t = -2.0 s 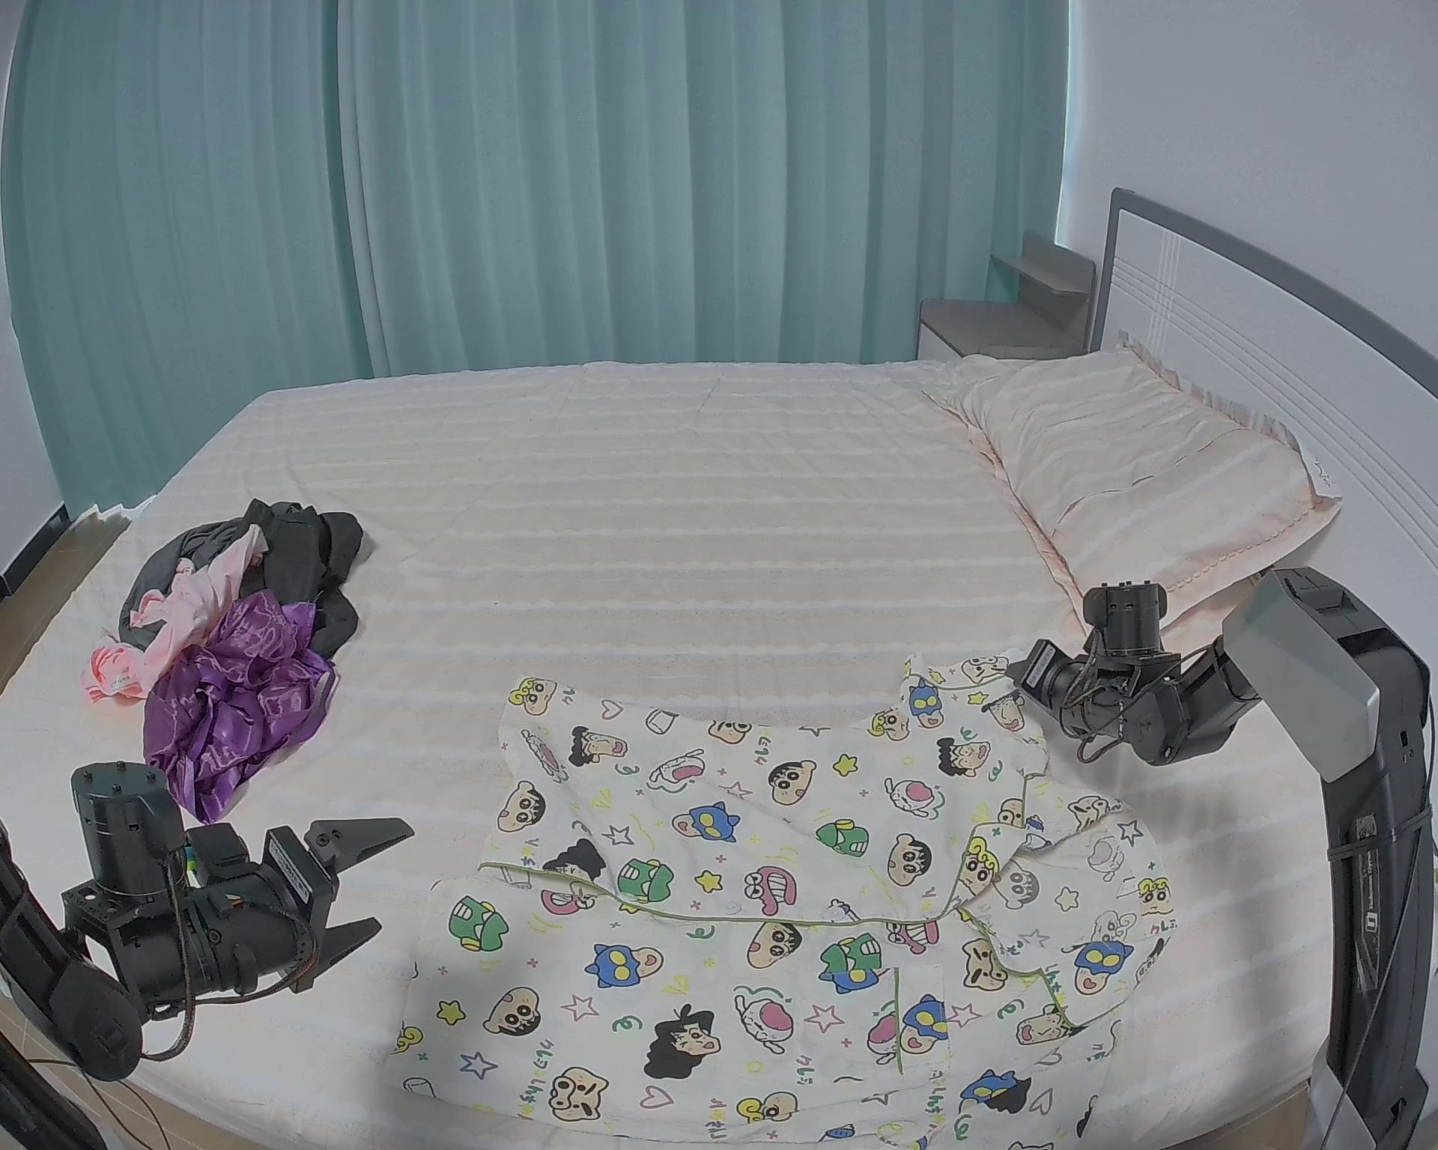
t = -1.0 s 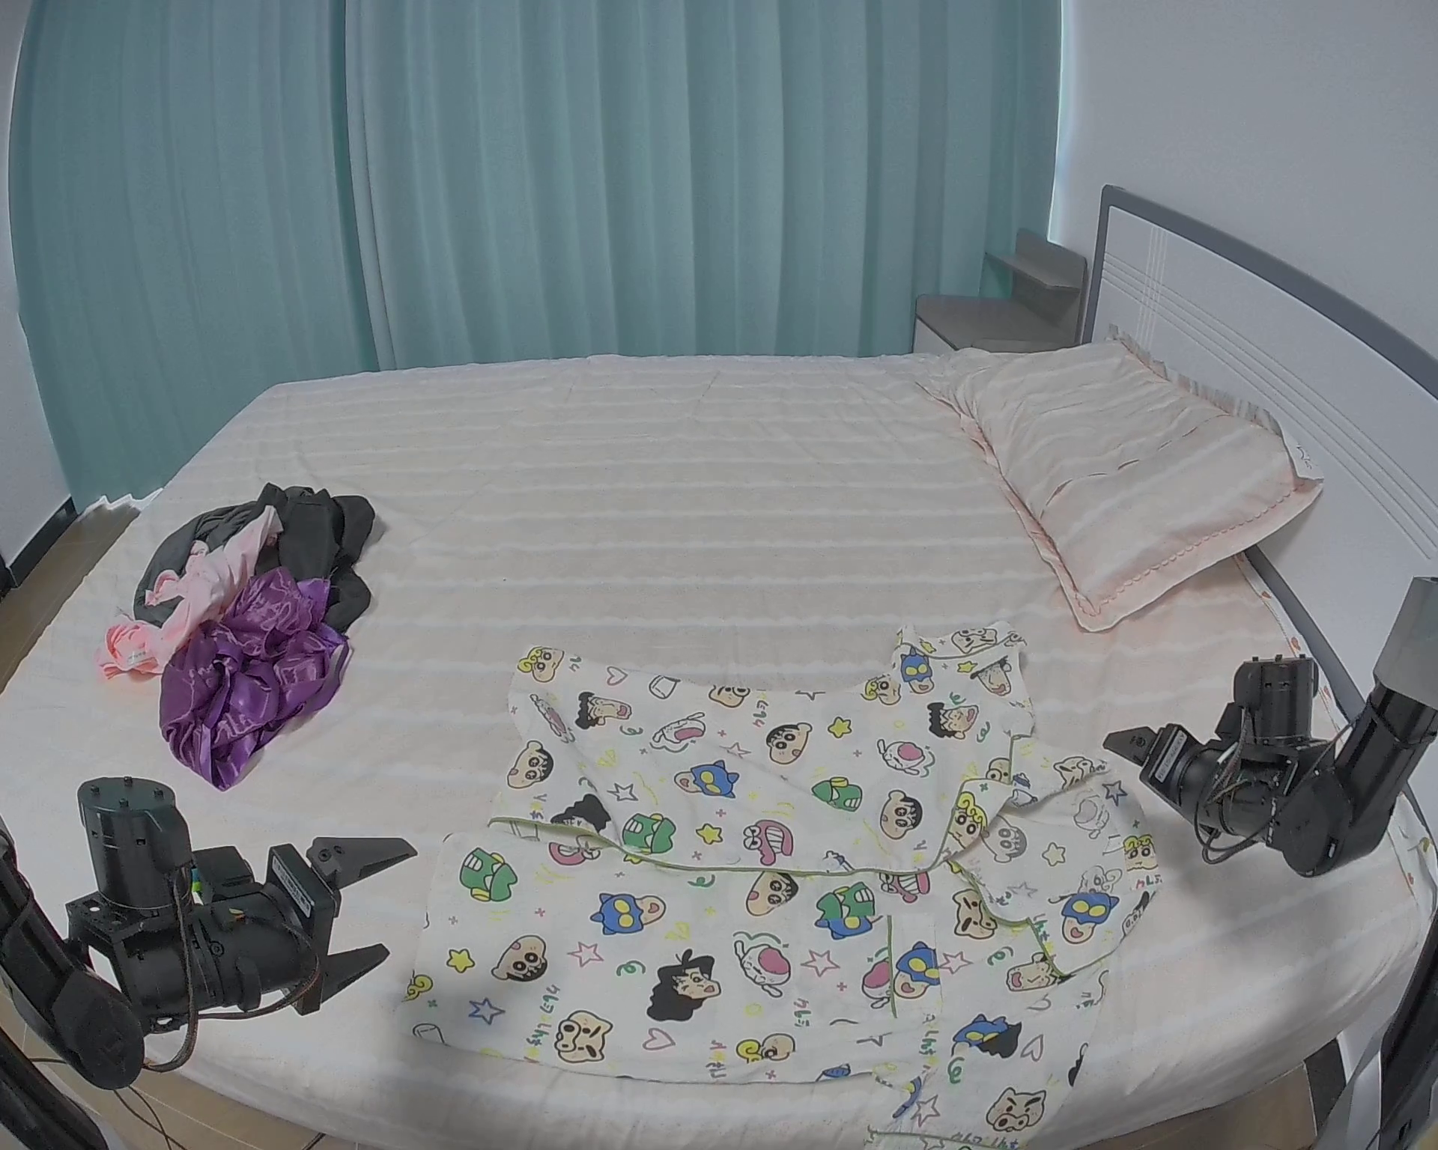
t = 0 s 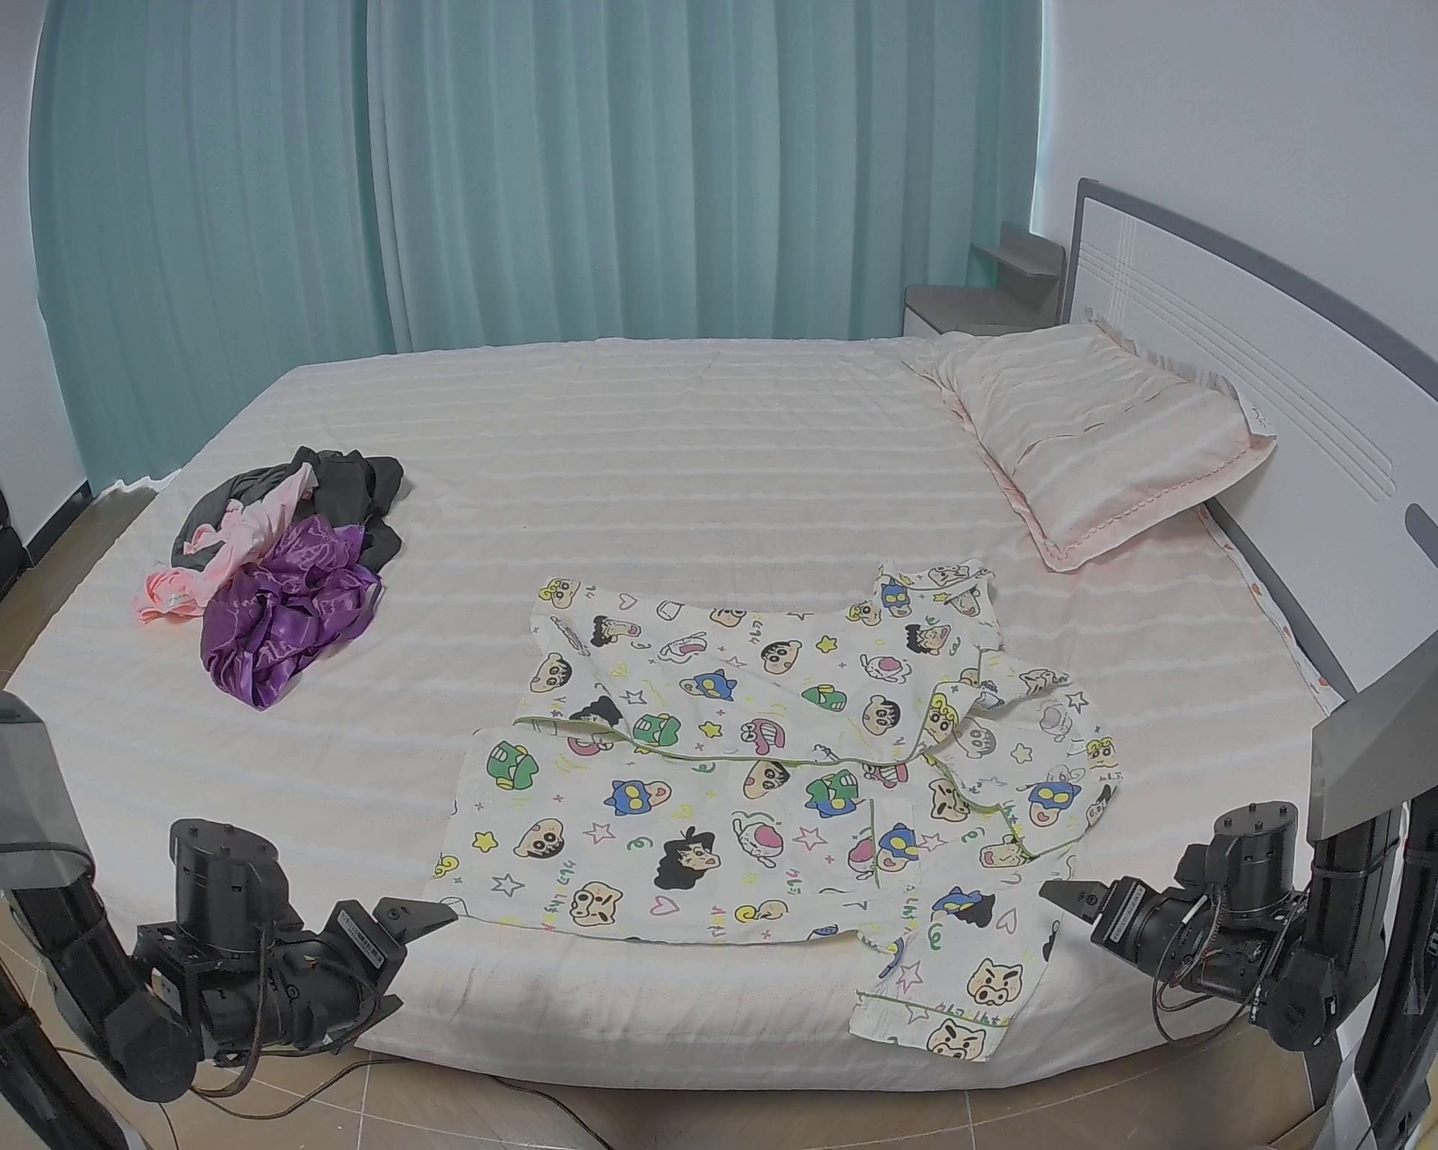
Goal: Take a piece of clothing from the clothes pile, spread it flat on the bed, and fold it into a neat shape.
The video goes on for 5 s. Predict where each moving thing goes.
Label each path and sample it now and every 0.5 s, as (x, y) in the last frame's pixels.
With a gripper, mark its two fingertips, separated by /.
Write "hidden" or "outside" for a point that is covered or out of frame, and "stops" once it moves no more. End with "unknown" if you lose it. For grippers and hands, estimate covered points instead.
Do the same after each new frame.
robot's left gripper: (399, 997)/(451, 916) (403, 962)/(463, 891) (411, 941)/(469, 869) (424, 920)/(480, 849) (433, 902)/(488, 848) (435, 907)/(438, 904) (434, 948)/(438, 945) (394, 971)/(464, 914) (403, 974)/(464, 908) stops
robot's right gripper: (1047, 888)/(1111, 928) (1044, 887)/(1105, 930) (1044, 885)/(1105, 929) (1044, 881)/(1105, 926) (1045, 881)/(1106, 926) (1047, 881)/(1107, 927) (1048, 880)/(1107, 928) (1036, 895)/(1098, 940) (1014, 900)/(1082, 936) (1000, 904)/(1028, 913) (1046, 833)/(1049, 835)

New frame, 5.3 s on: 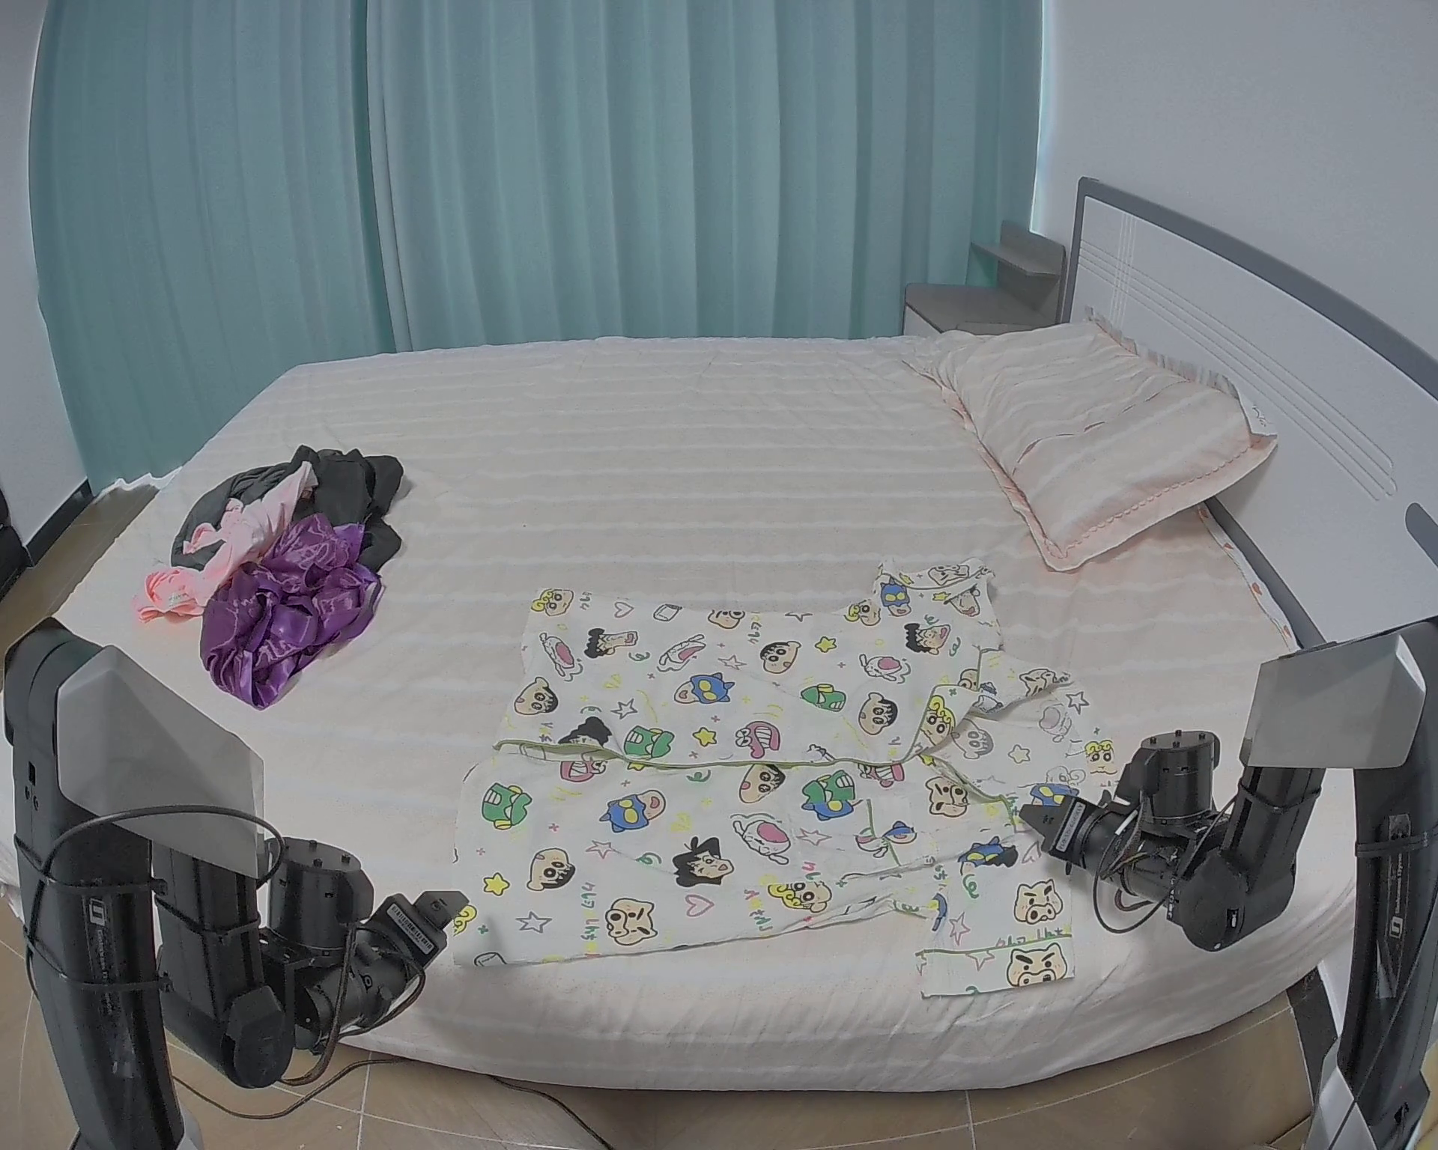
robot's left gripper: (400, 967)/(461, 900) (402, 966)/(463, 900) (403, 965)/(464, 898) (404, 965)/(466, 898) (405, 964)/(466, 898) (420, 942)/(478, 875) (428, 963)/(486, 901) (440, 986)/(520, 948) (453, 962)/(533, 924) (472, 936)/(552, 899) (484, 916)/(488, 914)
robot's right gripper: (1029, 809)/(1075, 830) (1084, 836)/(1146, 871) (1026, 922)/(1094, 934) (993, 954)/(1061, 959) (1032, 968)/(1036, 968) (1039, 959)/(1042, 960) (1037, 962)/(1040, 962) (1038, 962)/(1041, 962) (1039, 959)/(1042, 960) (1040, 958)/(1043, 958) (1050, 952)/(1053, 953)

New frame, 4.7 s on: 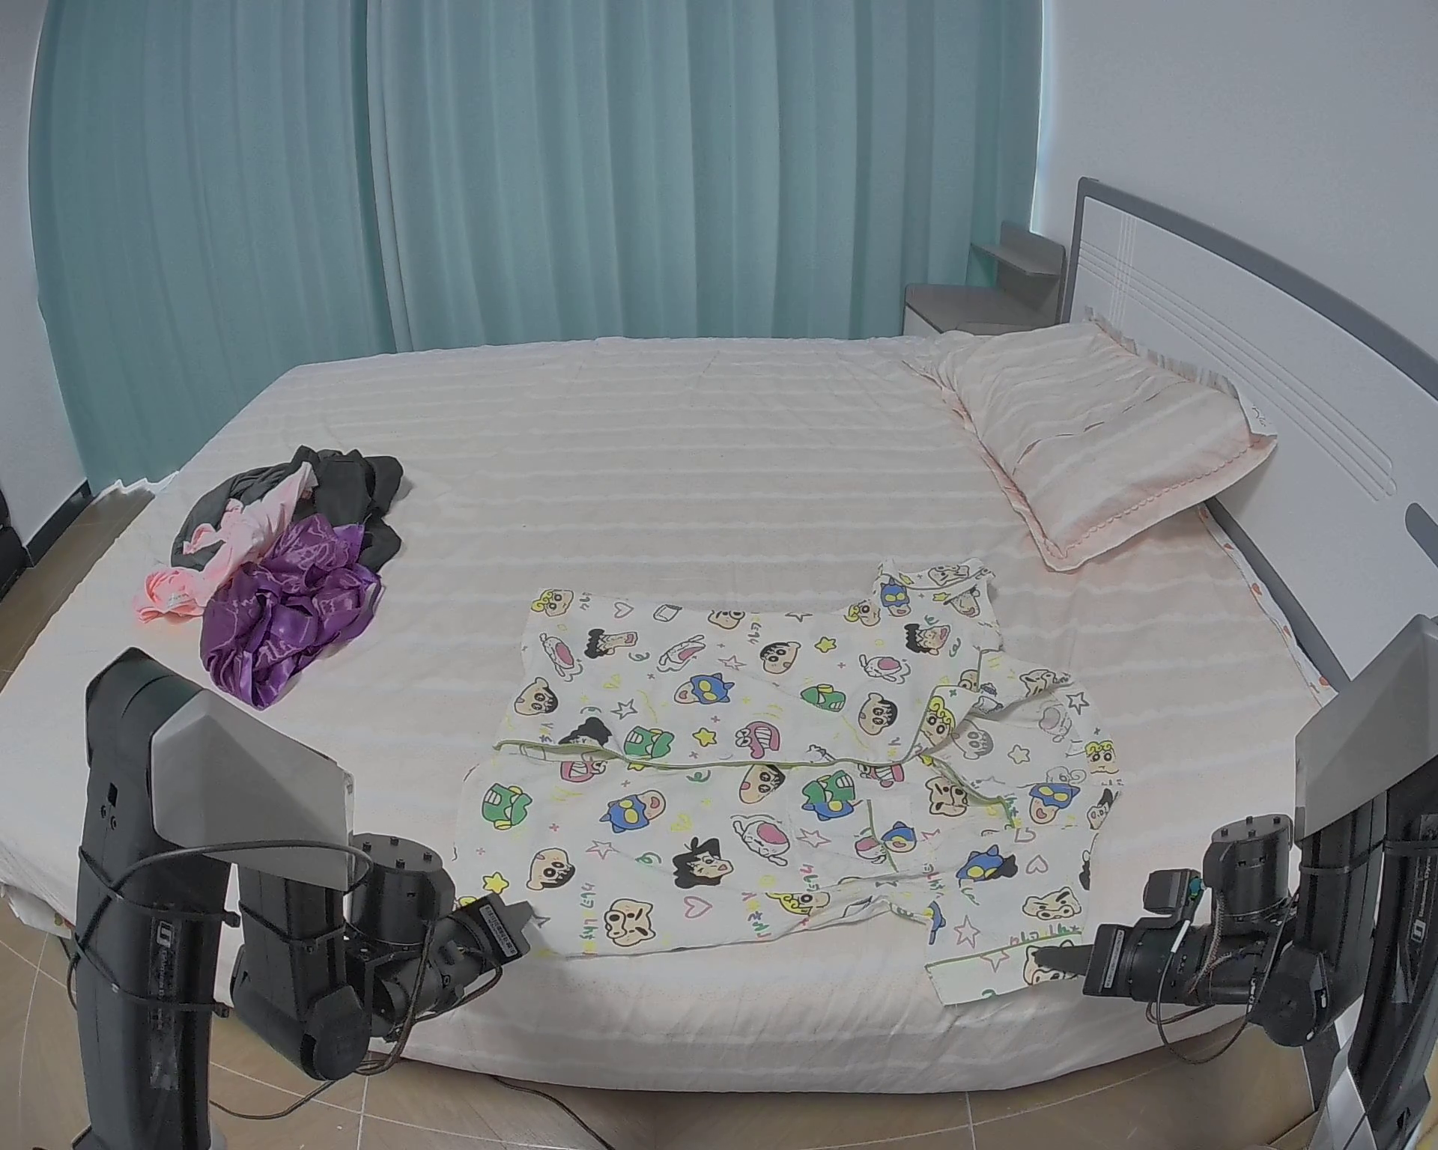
white cartoon-print pajama shirt: (795, 782) (793, 780) (791, 780) (790, 781) (789, 781) (787, 795) (786, 813) (784, 830) (784, 815) (784, 796) (784, 791)
robot's left gripper: (489, 924)/(526, 907) (471, 911)/(474, 909) (441, 903)/(444, 900) (441, 923)/(443, 919) (449, 916)/(452, 913) (439, 938)/(443, 936) (422, 968)/(427, 967) (404, 996)/(409, 995) (409, 924)/(413, 922) (419, 874)/(424, 871) (441, 839)/(445, 836)
robot's right gripper: (1040, 957)/(1044, 958) (1055, 949)/(1058, 950) (1067, 941)/(1070, 942) (1064, 958)/(1067, 958) (1075, 950)/(1078, 951) (1103, 974)/(1106, 974) (1111, 1013)/(1114, 1012) (1112, 998)/(1115, 997) (1114, 940)/(1117, 940) (1109, 875)/(1113, 875) (1089, 821)/(1093, 822)

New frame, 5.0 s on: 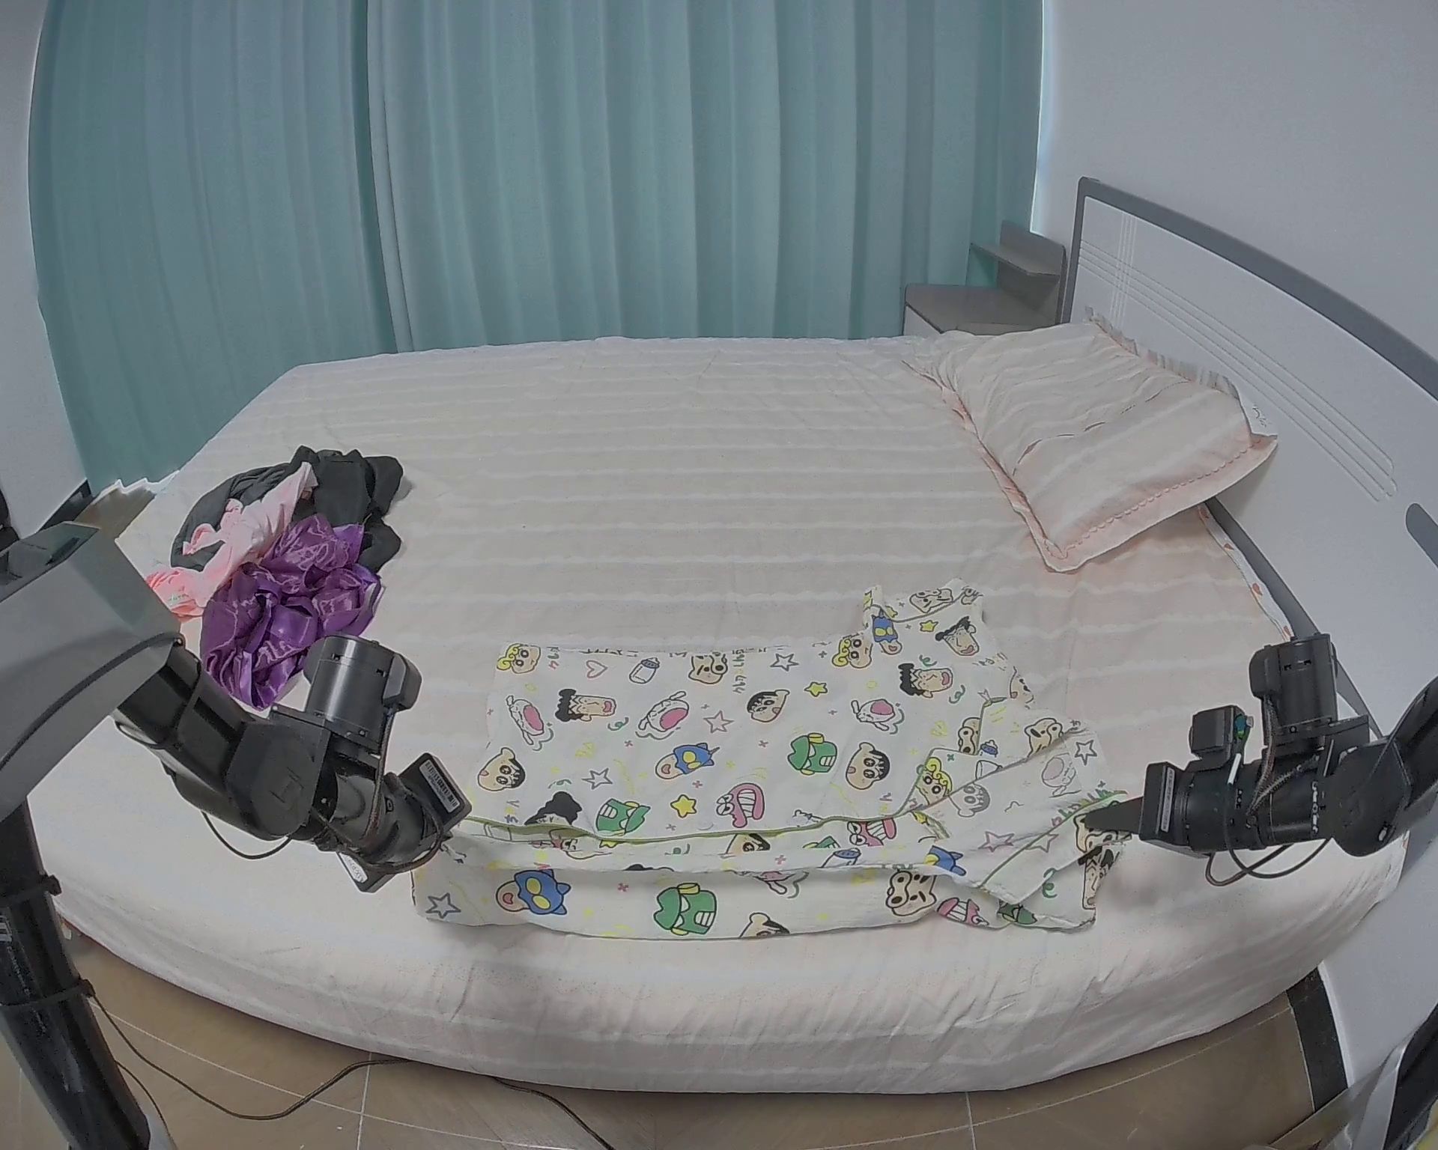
robot's left gripper: (441, 839)/(445, 836) (457, 817)/(461, 814) (467, 823)/(470, 821) (449, 836)/(490, 804) (415, 858)/(486, 790) (371, 861)/(416, 761) (370, 847)/(401, 742) (376, 851)/(408, 747) stops
robot's right gripper: (1089, 821)/(1093, 822) (1072, 781)/(1075, 783) (1058, 784)/(1062, 786) (1037, 778)/(1048, 786) (1054, 717)/(1112, 783) (1016, 740)/(1078, 813) (972, 751)/(1038, 814) (964, 769)/(1031, 827) (1012, 801)/(1015, 803) (1031, 802)/(1034, 805) (1034, 828)/(1038, 830)

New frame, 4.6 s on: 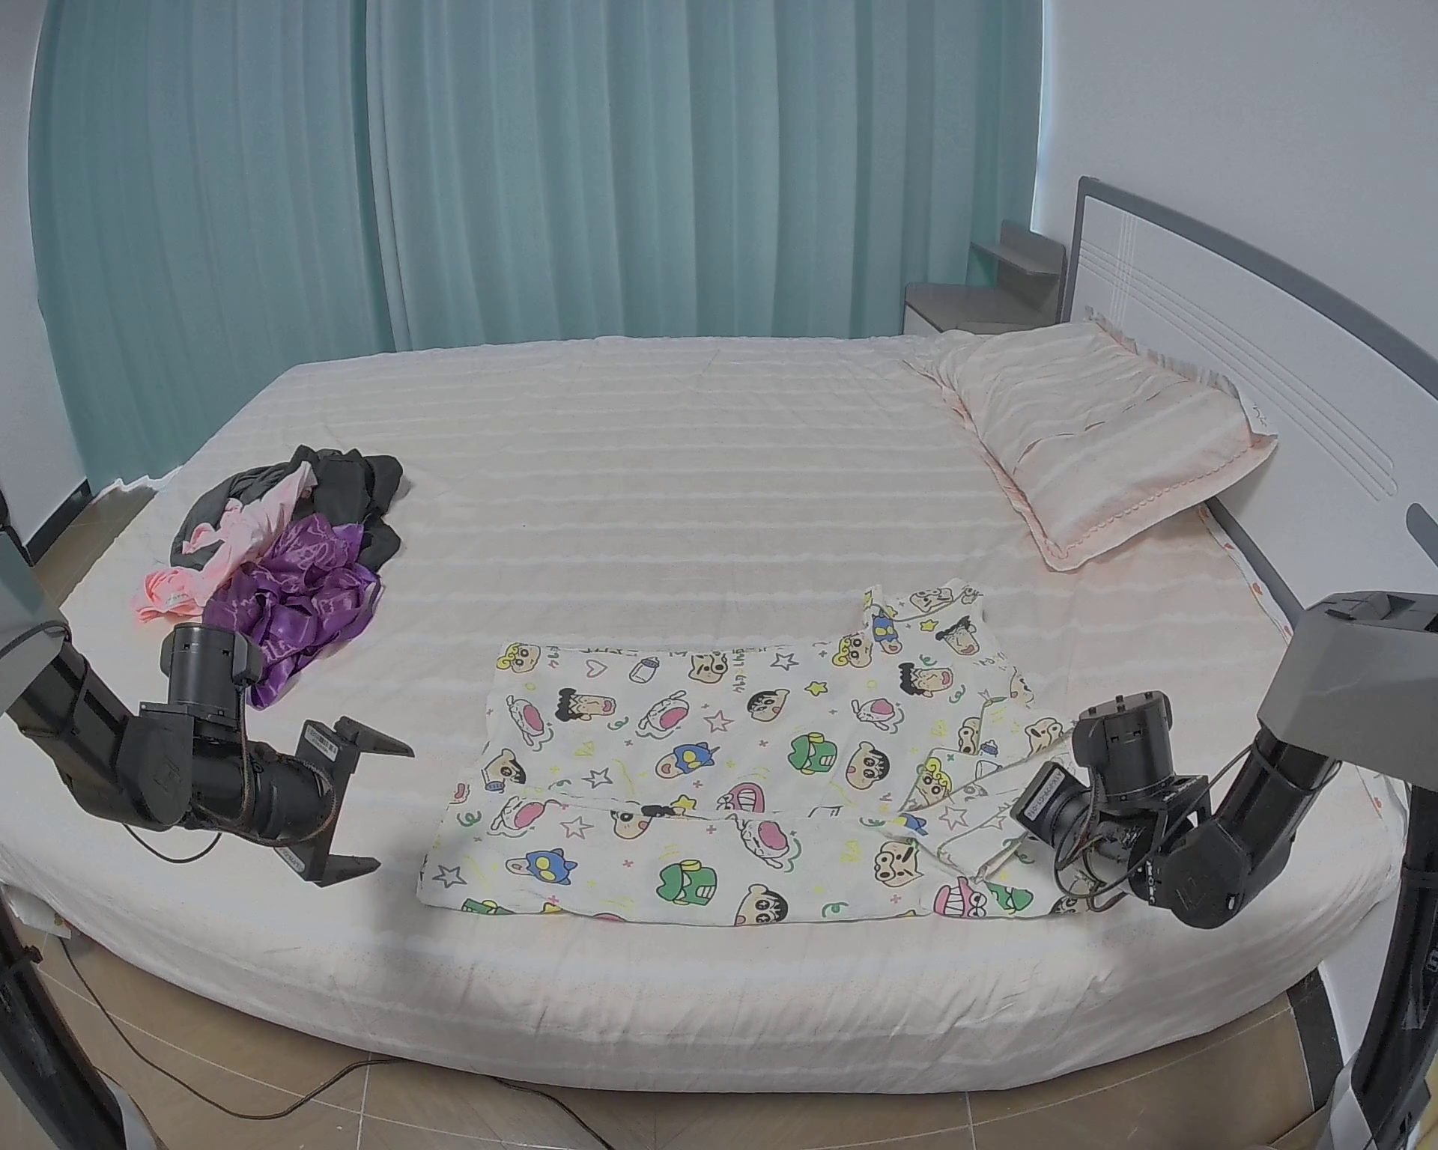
robot's right gripper: (1034, 808)/(1038, 810) (1034, 834)/(1038, 837) (1001, 870)/(1058, 899) (979, 790)/(1060, 847) (976, 829)/(1053, 881) (909, 796)/(997, 849) (802, 829)/(900, 871) (783, 820)/(879, 862) (792, 774)/(885, 814) (811, 795)/(909, 836) (929, 814)/(1014, 876)

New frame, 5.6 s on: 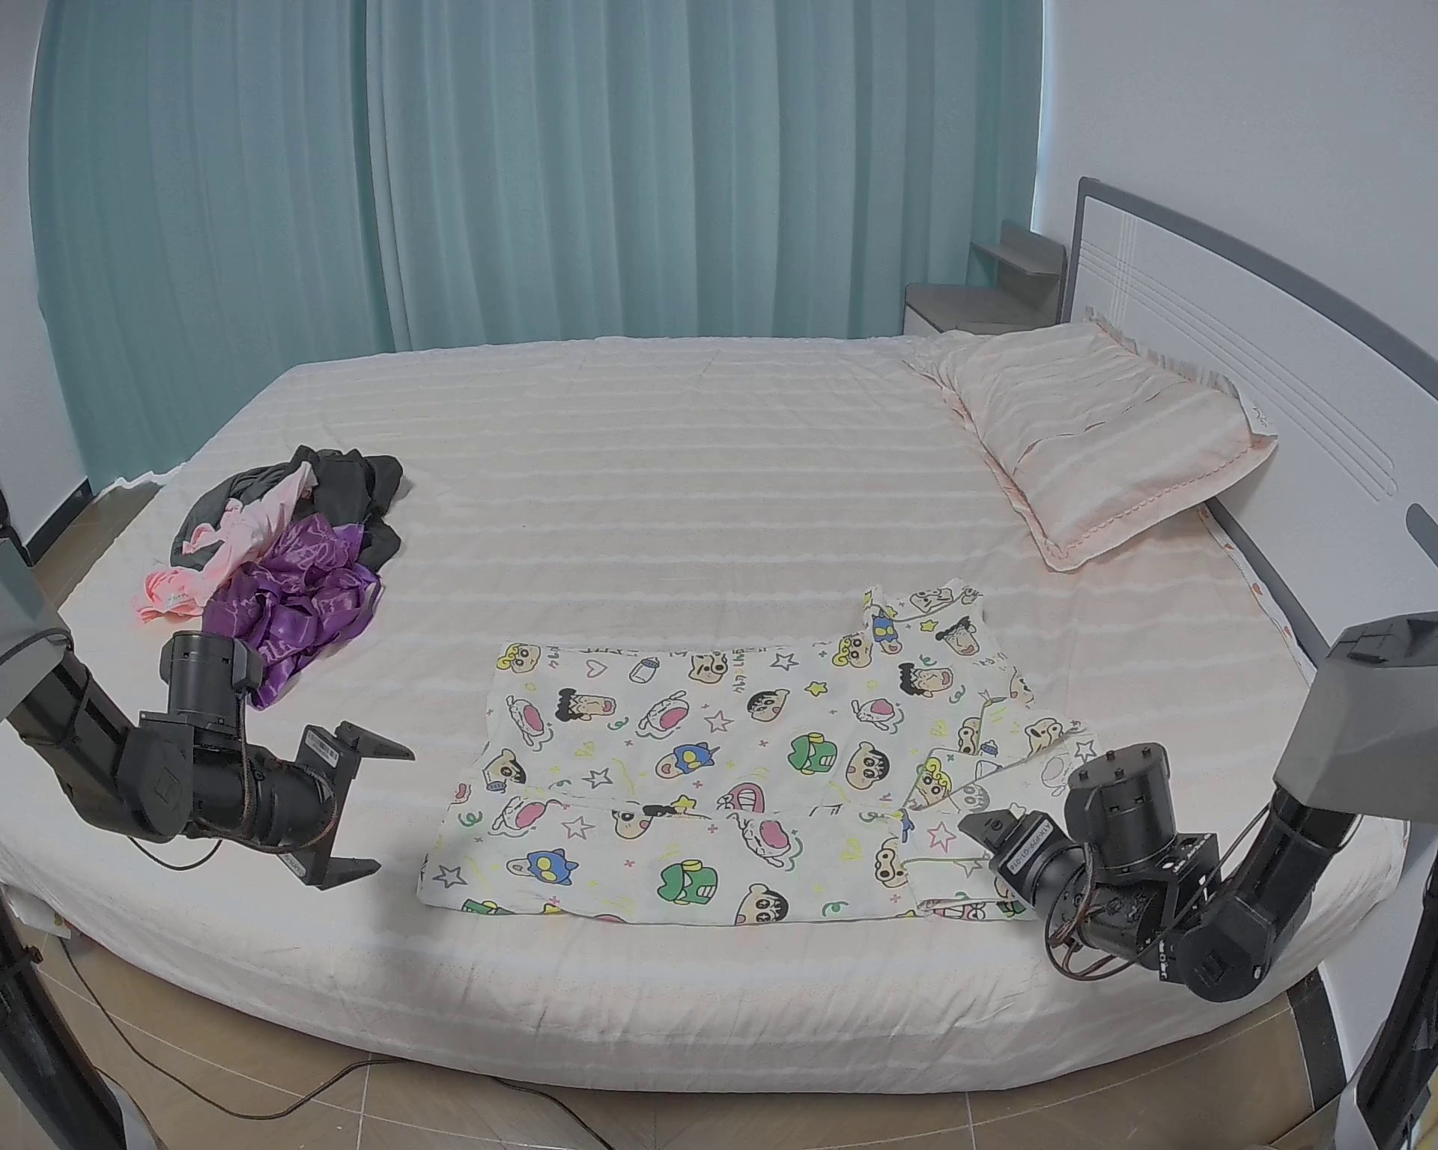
white cartoon-print pajama shirt: (784, 782) (784, 782) (784, 782) (784, 782) (784, 782) (784, 782) (786, 797) (787, 812) (789, 827) (804, 830) (818, 833)
robot's left gripper: (378, 861)/(410, 759) (384, 869)/(417, 767) (384, 870)/(417, 768) (384, 869)/(417, 767) (384, 869)/(417, 767) (384, 866)/(417, 764) (385, 853)/(412, 747) (386, 855)/(412, 749) (388, 873)/(414, 767) (400, 885)/(427, 780) (400, 887)/(429, 783)
robot's right gripper: (968, 824)/(1034, 895) (965, 837)/(1030, 906) (976, 839)/(1027, 895) (1007, 879)/(1010, 882) (1016, 895)/(1018, 898) (978, 871)/(1042, 931) (979, 868)/(1047, 933) (979, 861)/(1047, 927) (981, 859)/(1048, 925) (984, 850)/(1050, 917) (985, 848)/(1051, 916)

